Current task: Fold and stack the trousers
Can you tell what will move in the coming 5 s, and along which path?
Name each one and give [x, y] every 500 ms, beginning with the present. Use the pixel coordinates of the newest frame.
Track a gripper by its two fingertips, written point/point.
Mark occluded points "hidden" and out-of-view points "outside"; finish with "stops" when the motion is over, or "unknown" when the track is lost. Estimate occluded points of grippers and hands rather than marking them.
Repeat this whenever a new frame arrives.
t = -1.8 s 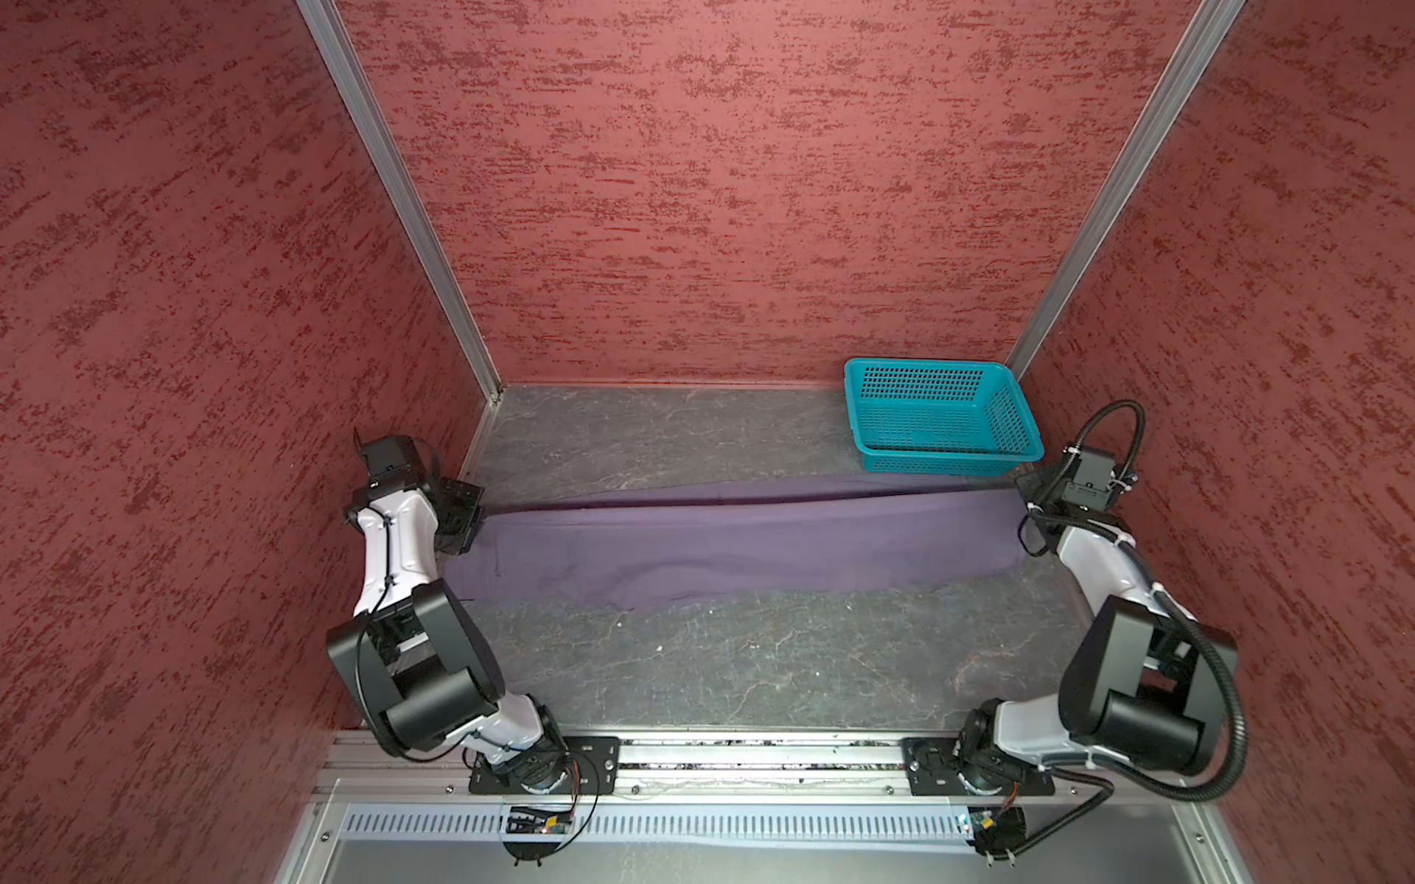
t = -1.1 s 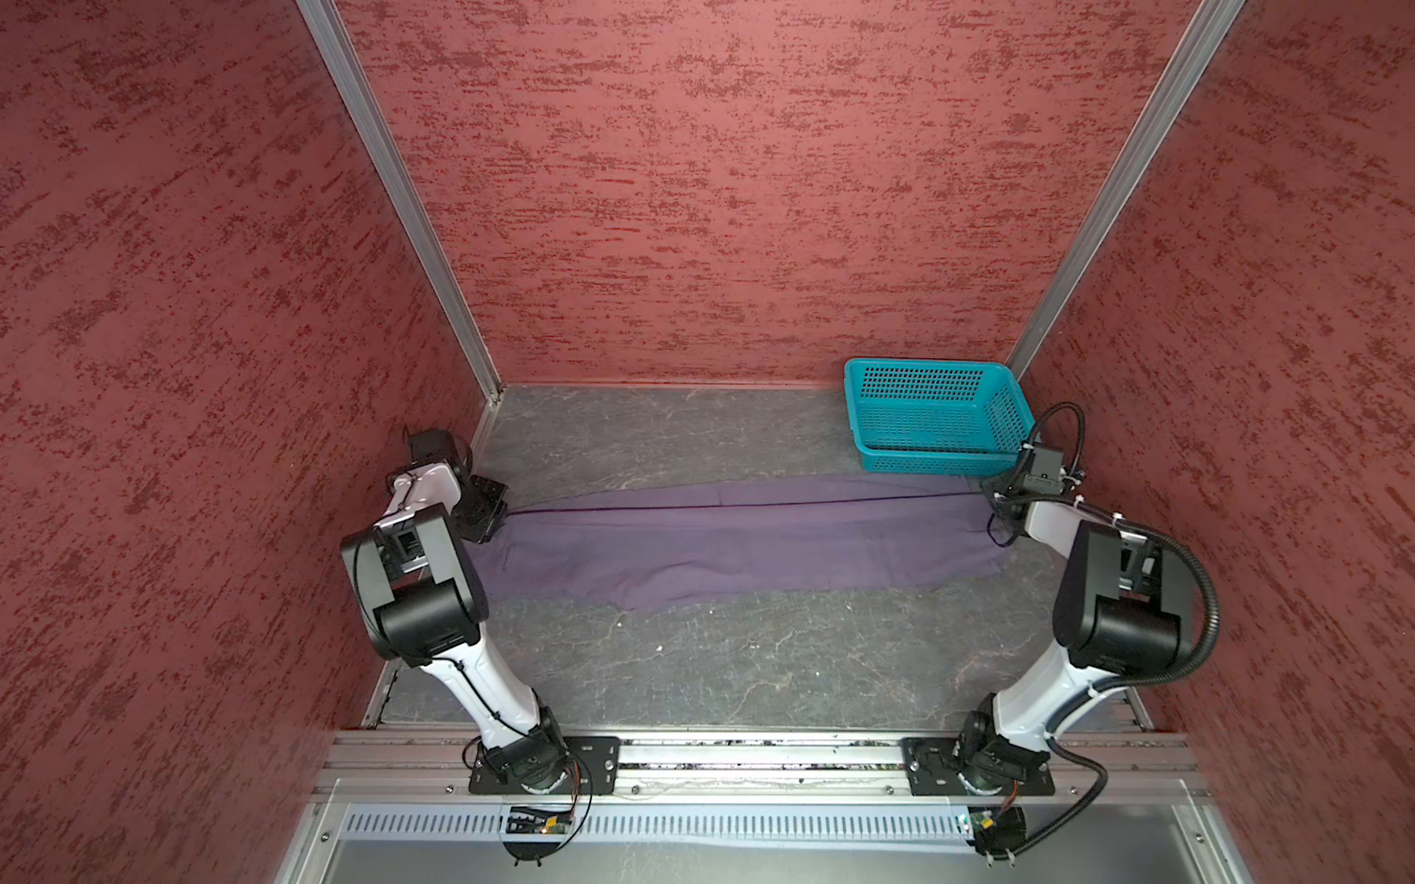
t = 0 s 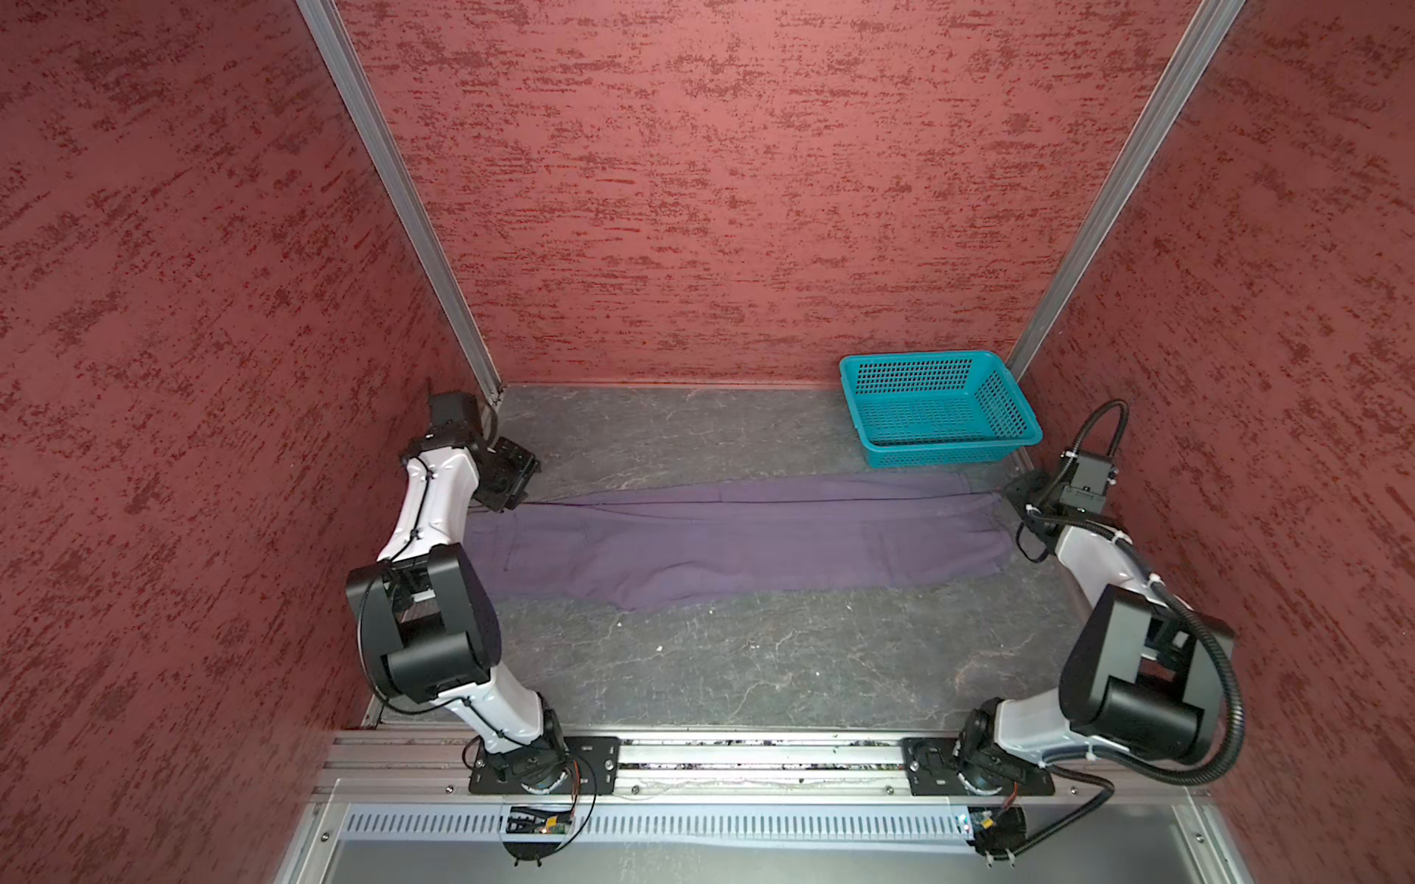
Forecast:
robot's left gripper: [527, 492]/[539, 471] [573, 565]/[586, 548] [558, 562]/[561, 555] [546, 583]/[546, 583] [538, 567]/[543, 558] [641, 543]/[644, 541] [659, 547]/[661, 546] [655, 481]/[659, 479] [621, 497]/[624, 492] [643, 510]/[655, 503] [685, 500]/[736, 495]
robot's right gripper: [1017, 483]/[1029, 500] [974, 525]/[1002, 554] [974, 546]/[979, 550] [993, 574]/[998, 577] [971, 552]/[972, 552] [906, 544]/[907, 544] [896, 539]/[896, 539] [895, 525]/[895, 525] [892, 545]/[893, 546] [963, 537]/[983, 554] [987, 578]/[1017, 613]

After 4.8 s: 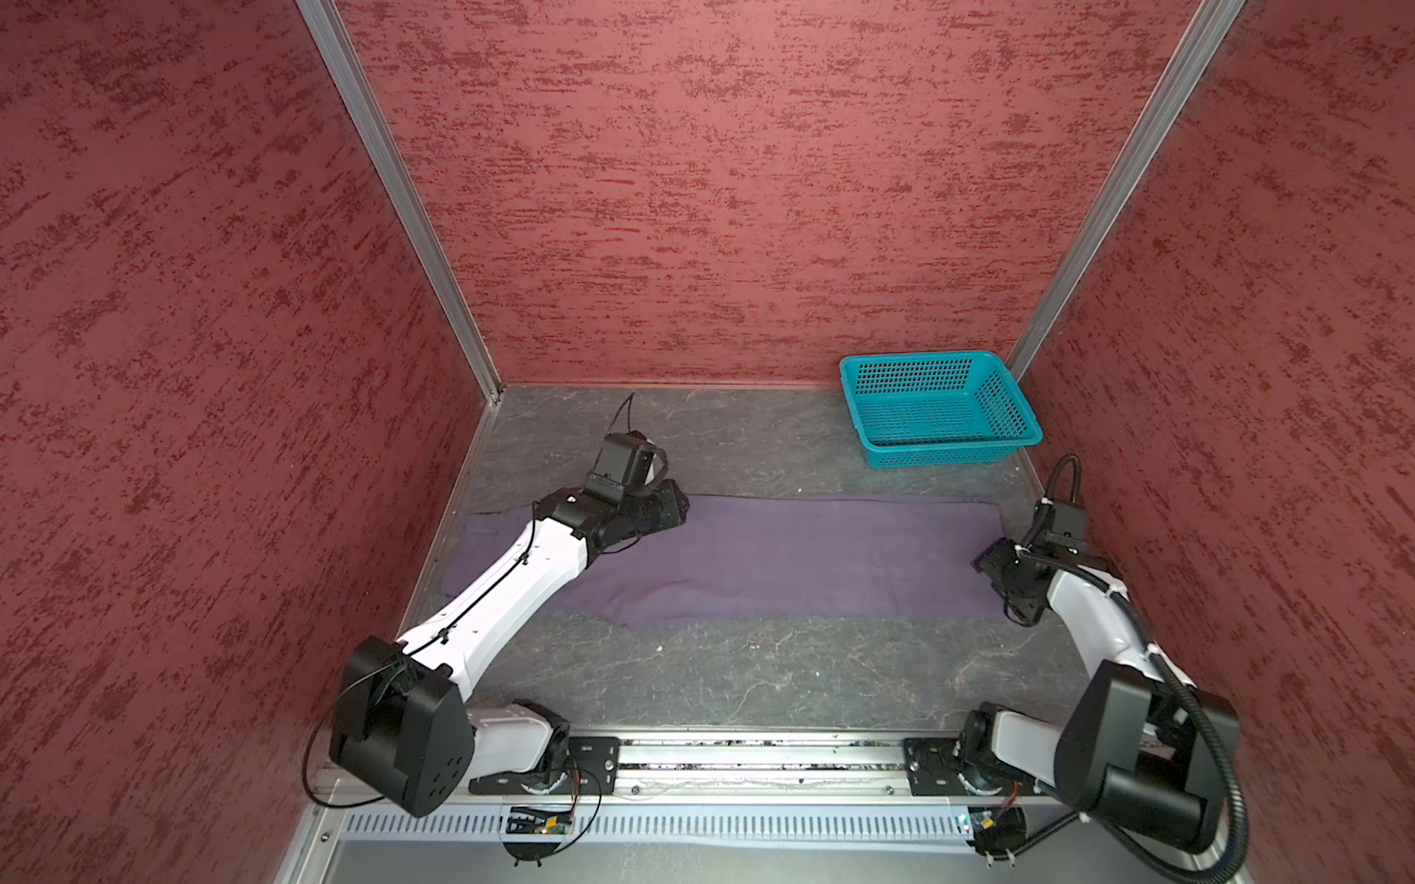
purple trousers: [734, 557] [734, 557] [734, 557] [734, 557] [734, 557] [734, 557] [734, 556] [728, 555] [712, 555] [681, 556] [672, 556]
robot's left gripper: [668, 509]/[688, 503] [674, 470]/[723, 461] [711, 462]/[745, 459] [818, 533]/[851, 541] [849, 557]/[882, 565] [854, 567]/[886, 572] [850, 577]/[878, 580] [840, 574]/[866, 574] [837, 574]/[861, 571] [801, 560]/[824, 553] [789, 561]/[810, 553]
robot's right gripper: [980, 564]/[1009, 596] [1003, 568]/[1035, 607] [996, 578]/[1032, 624] [999, 590]/[1032, 642] [1000, 582]/[1027, 631] [996, 582]/[1007, 603] [995, 585]/[996, 588] [1007, 556]/[1008, 558] [945, 542]/[947, 543] [866, 543]/[868, 544] [824, 554]/[826, 554]

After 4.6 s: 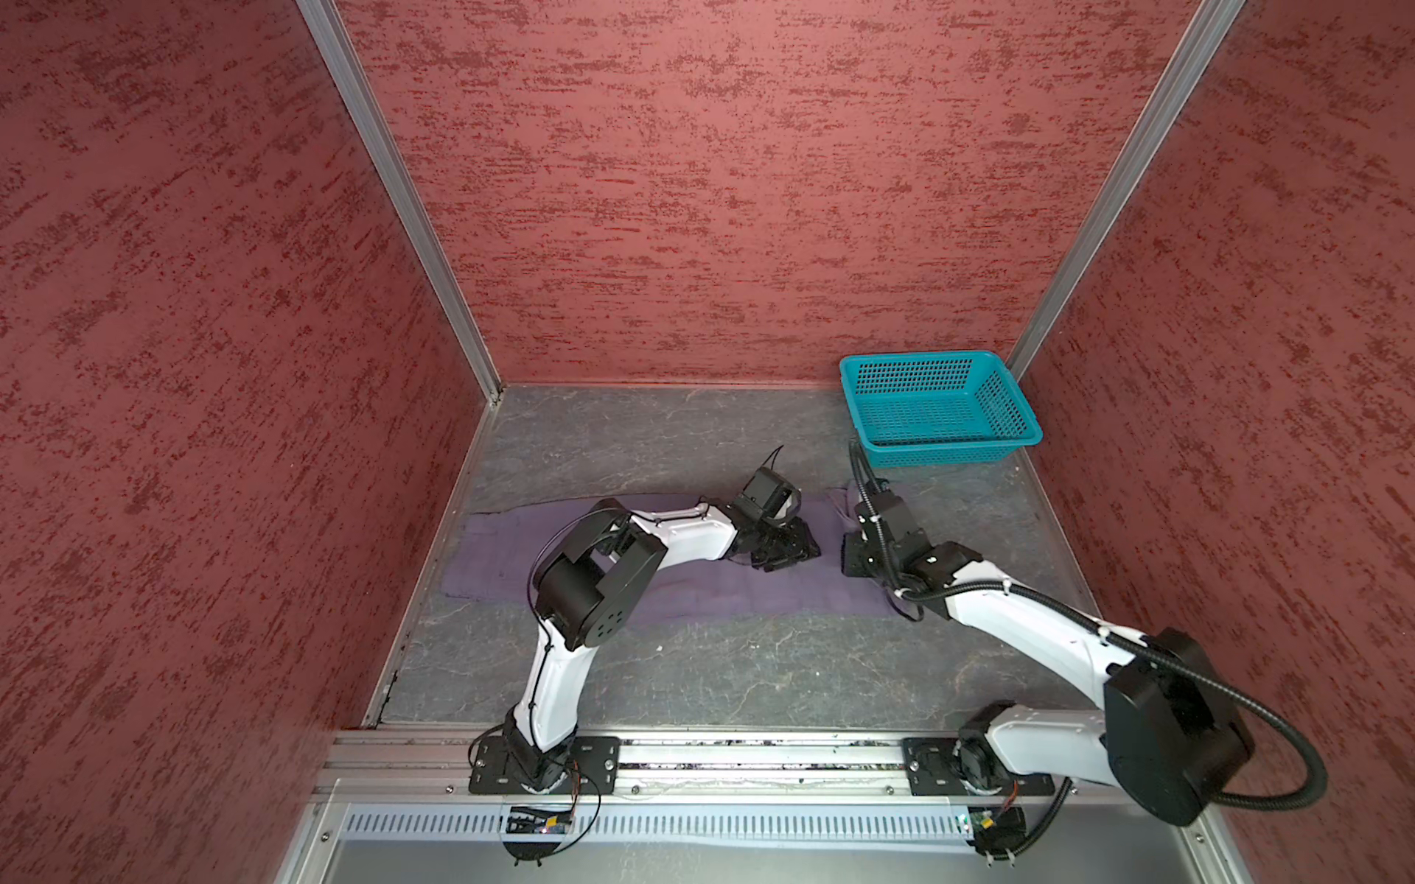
robot's left gripper: [797, 560]/[819, 553] [786, 560]/[807, 552] [819, 566]/[841, 558] [843, 558]/[865, 550] [740, 497]/[759, 481] [655, 534]/[673, 515] [650, 546]/[669, 526] [636, 549]/[658, 526] [661, 567]/[686, 546] [709, 517]/[710, 517] [603, 537]/[649, 512]
robot's right gripper: [851, 546]/[853, 546] [818, 547]/[820, 547] [853, 496]/[856, 496] [874, 502]/[877, 502] [817, 515]/[819, 515] [747, 543]/[750, 542] [750, 510]/[752, 510] [673, 617]/[704, 593] [797, 531]/[806, 532] [816, 554]/[823, 556] [810, 556]/[817, 558]

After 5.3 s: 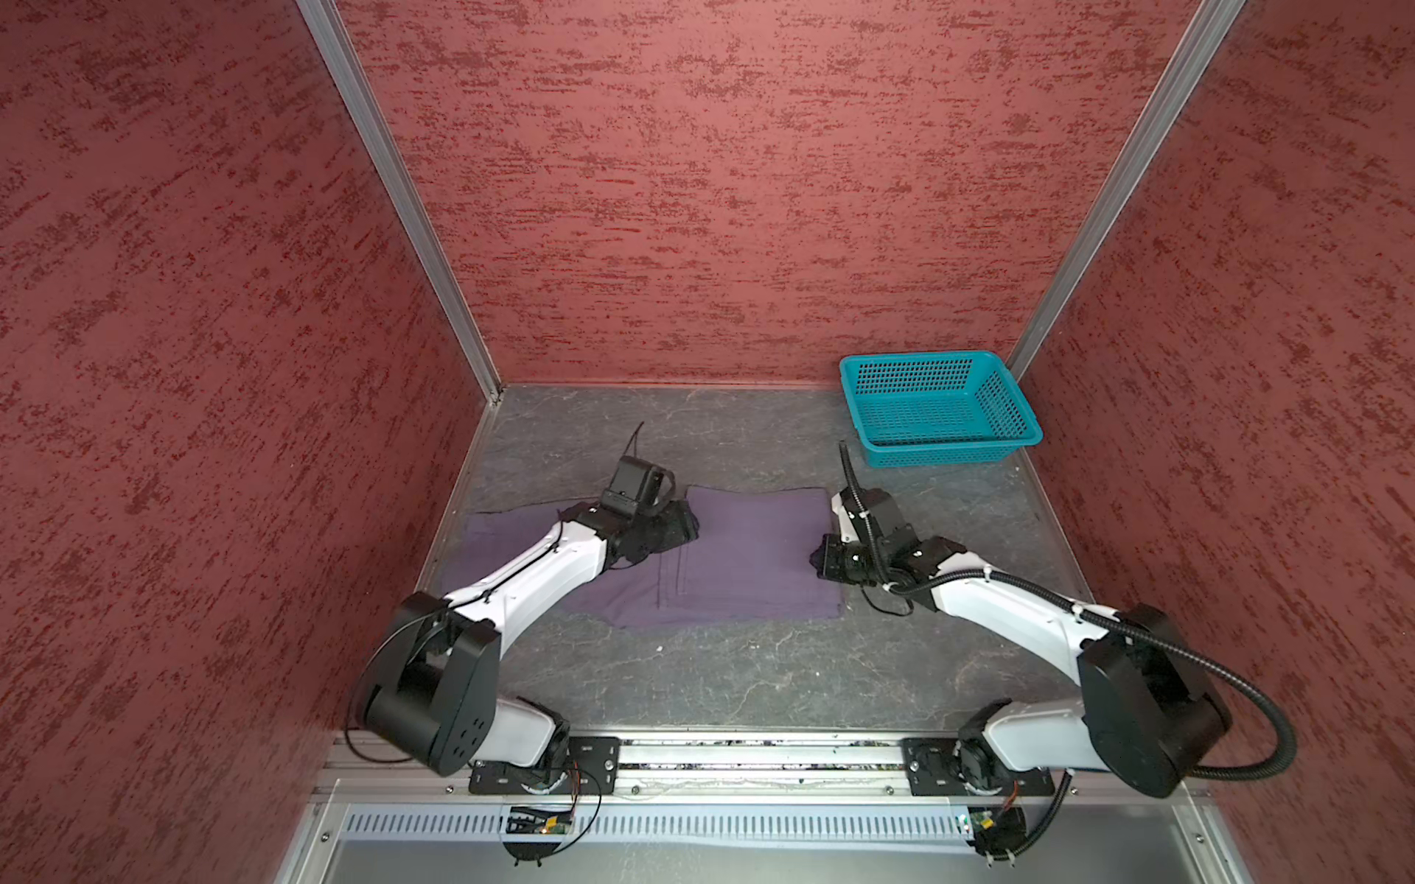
purple trousers: [657, 557] [657, 557] [657, 557] [657, 558] [656, 559] [654, 559] [654, 559] [654, 559] [763, 552] [858, 548] [818, 553]
robot's left gripper: [660, 539]/[697, 524] [683, 557]/[702, 548] [683, 566]/[695, 561] [686, 549]/[687, 549] [664, 573]/[665, 573] [656, 594]/[680, 580] [667, 554]/[687, 542] [684, 571]/[702, 561] [640, 511]/[659, 494] [601, 575]/[620, 556] [648, 567]/[666, 553]
robot's right gripper: [811, 558]/[816, 559] [816, 563]/[816, 563] [816, 562]/[816, 563] [816, 567]/[816, 568] [812, 569]/[812, 569] [810, 569]/[817, 570] [815, 559]/[838, 564] [817, 564]/[818, 564] [928, 535]/[929, 536] [995, 492]/[997, 493] [883, 478]/[885, 479]

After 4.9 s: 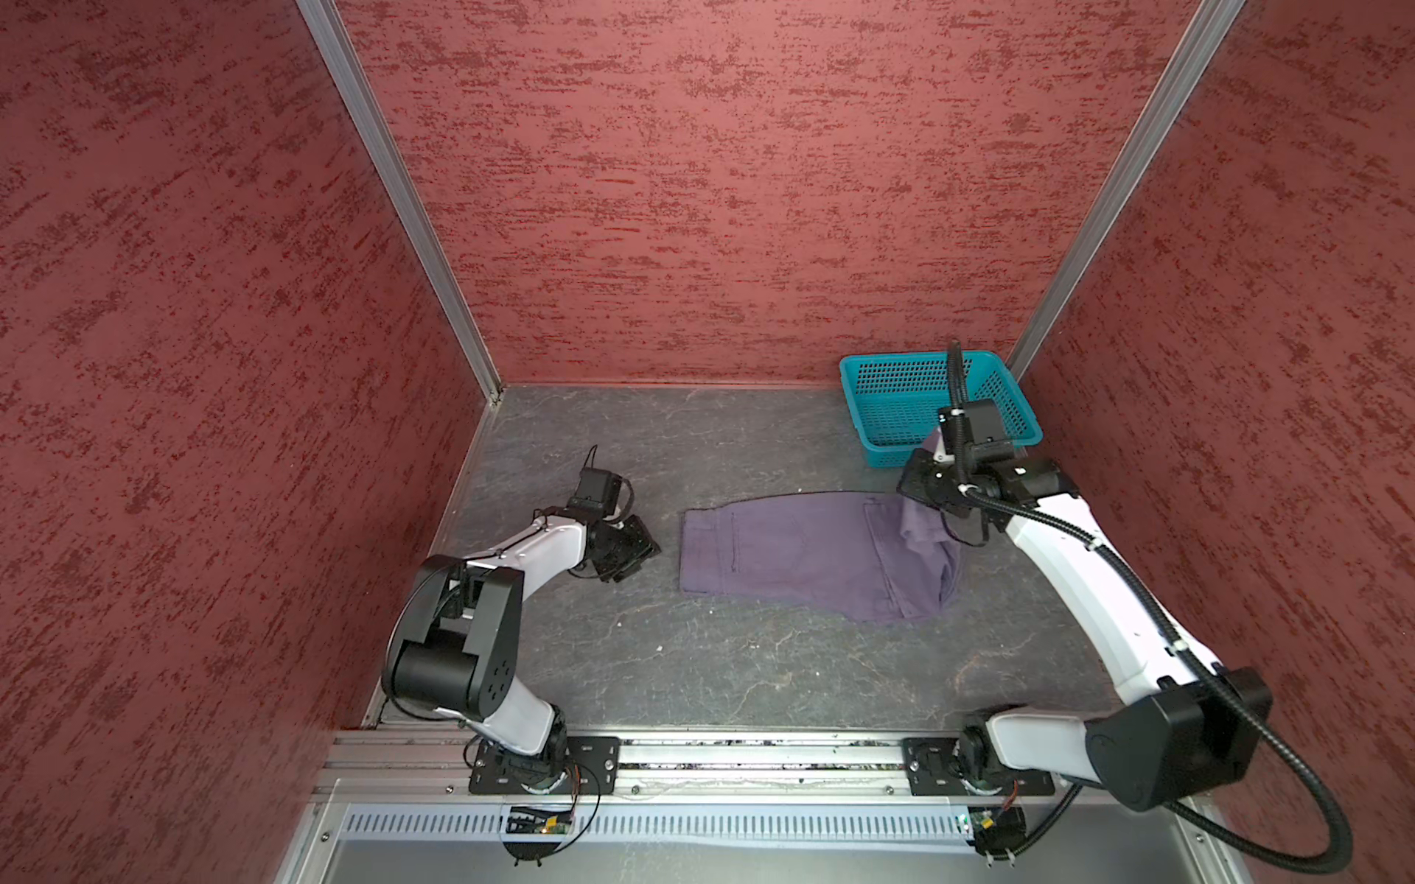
purple trousers: [825, 552] [793, 554] [779, 560] [774, 564] [772, 552] stops
robot's left gripper: [642, 565]/[660, 551] [668, 562]/[684, 550] [676, 555]/[691, 543] [678, 554]/[693, 542] [634, 548]/[652, 535] [699, 574]/[715, 566] [697, 577]/[703, 573] [669, 506]/[683, 497] [688, 519]/[694, 514] [681, 513]/[690, 507] [689, 581]/[700, 575]
robot's right gripper: [908, 482]/[910, 483] [785, 479]/[787, 479] [718, 513]/[719, 513] [687, 538]/[703, 538] [735, 512]/[736, 512] [778, 616]/[778, 616] [795, 592]/[795, 592] [852, 553]/[852, 553] [840, 600]/[840, 600] [840, 562]/[841, 562] [827, 600]/[827, 600]

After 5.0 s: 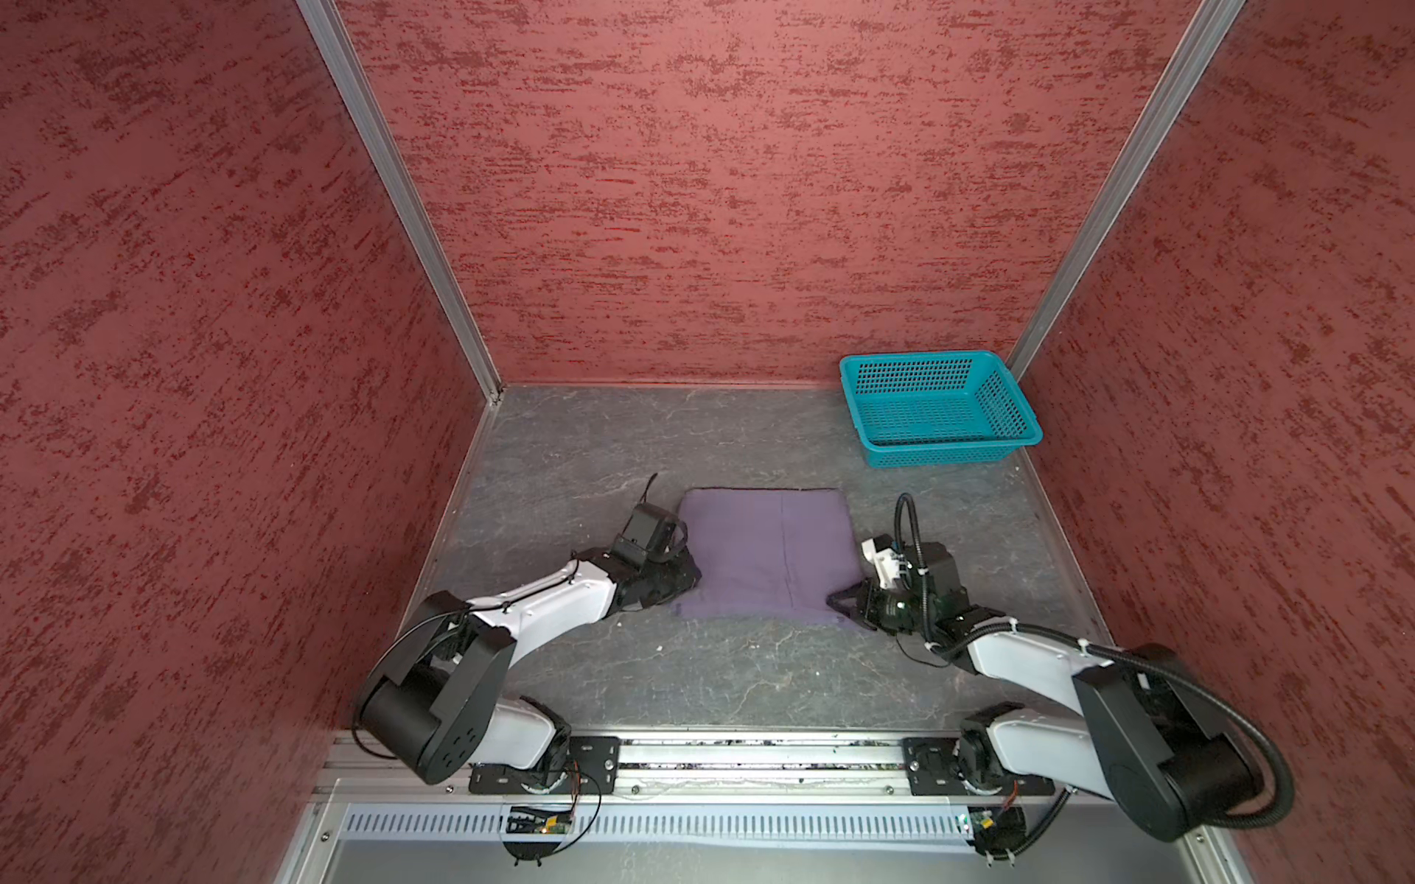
purple trousers: [769, 552] [772, 552] [772, 557] [740, 551] [661, 537] [644, 534] [631, 526] [598, 510] [593, 507] [589, 491] [579, 464]
robot's left gripper: [689, 581]/[700, 575] [703, 578]/[714, 570] [796, 547]/[807, 547] [781, 575]/[787, 574] [682, 556]/[693, 550] [756, 560]/[770, 560] [715, 553]/[727, 551] [684, 509]/[696, 506] [638, 562]/[651, 557] [632, 546]/[643, 539] [629, 509]/[639, 502]
robot's right gripper: [827, 600]/[827, 600] [833, 609]/[835, 610] [888, 568]/[912, 573] [883, 581]/[916, 590] [886, 575]/[923, 583] [889, 577]/[933, 592] [900, 575]/[946, 595] [898, 575]/[944, 595] [886, 576]/[931, 593] [878, 572]/[923, 586] [875, 566]/[920, 582]

